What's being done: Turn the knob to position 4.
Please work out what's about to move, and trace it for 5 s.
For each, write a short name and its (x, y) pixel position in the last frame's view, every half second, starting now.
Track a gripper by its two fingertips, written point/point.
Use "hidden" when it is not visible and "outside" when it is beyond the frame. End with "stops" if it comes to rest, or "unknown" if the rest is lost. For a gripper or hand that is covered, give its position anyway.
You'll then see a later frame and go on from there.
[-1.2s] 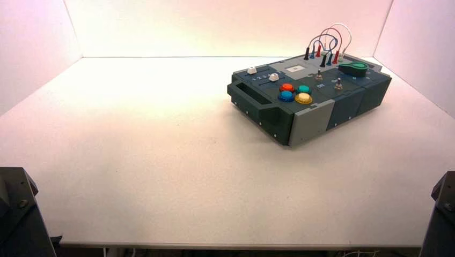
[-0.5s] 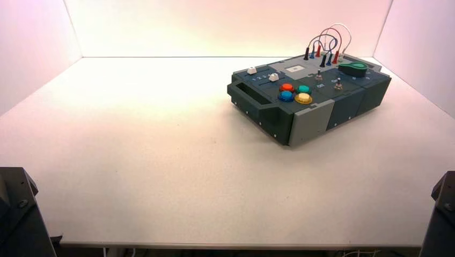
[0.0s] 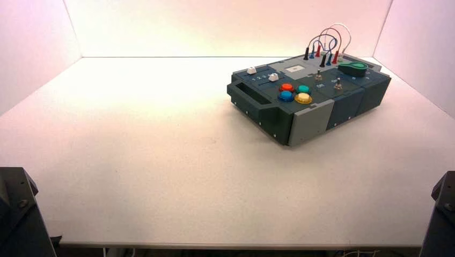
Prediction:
robot's right gripper: outside outside (341, 26)/(341, 26) (347, 37)/(348, 37) (339, 47)/(339, 47) (343, 54)/(344, 54) (343, 57)/(344, 57) (344, 62)/(344, 62) (348, 58)/(348, 58) (350, 63)/(351, 63) (352, 63)/(353, 63)

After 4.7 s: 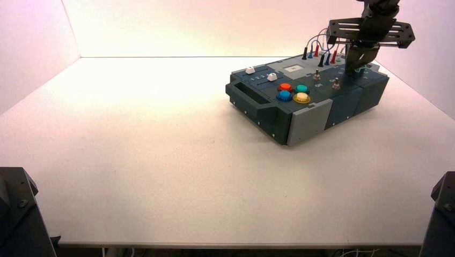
robot's right gripper: (351, 65)/(352, 65) (353, 62)/(353, 62) (354, 64)/(354, 64) (354, 64)/(354, 65) (354, 70)/(354, 70) (354, 69)/(354, 69) (353, 70)/(353, 70) (357, 71)/(358, 71) stops

